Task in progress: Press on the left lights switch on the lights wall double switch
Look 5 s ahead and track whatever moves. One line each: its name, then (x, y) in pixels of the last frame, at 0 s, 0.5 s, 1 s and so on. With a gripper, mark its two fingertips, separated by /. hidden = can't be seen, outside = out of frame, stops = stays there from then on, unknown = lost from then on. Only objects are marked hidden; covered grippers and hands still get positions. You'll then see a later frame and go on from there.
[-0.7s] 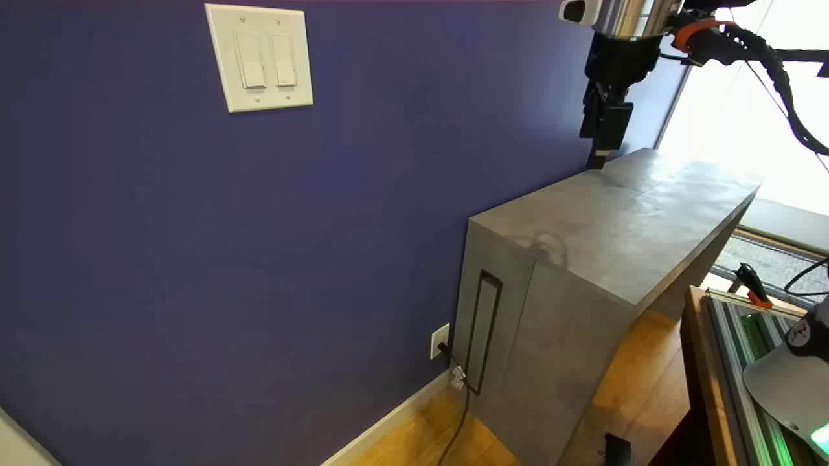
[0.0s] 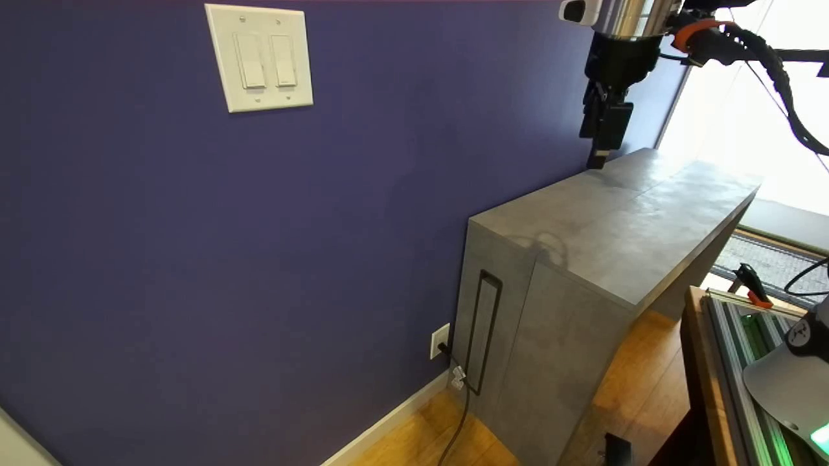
gripper: (585, 135)/(591, 165) (580, 156)/(581, 179) (552, 165)/(534, 167) (494, 156)/(458, 127) (431, 131)/(386, 70) (424, 130)/(379, 66) (373, 114)/(328, 34) (277, 65)/(252, 12) (248, 59)/(247, 57) (254, 73)/(254, 72) (259, 67)/(259, 66)

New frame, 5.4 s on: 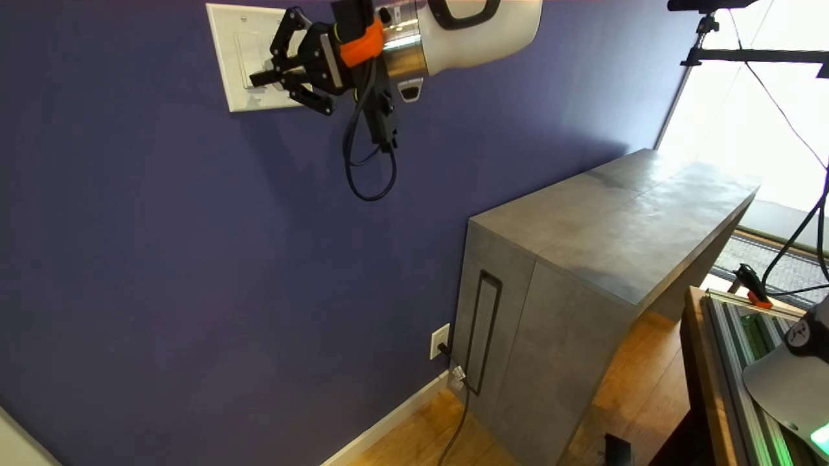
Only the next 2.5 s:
gripper: (252, 81)/(252, 81) (248, 73)/(247, 72) (246, 109)/(245, 108) (274, 199)/(248, 178) (387, 237)/(342, 222) (441, 239)/(403, 235)

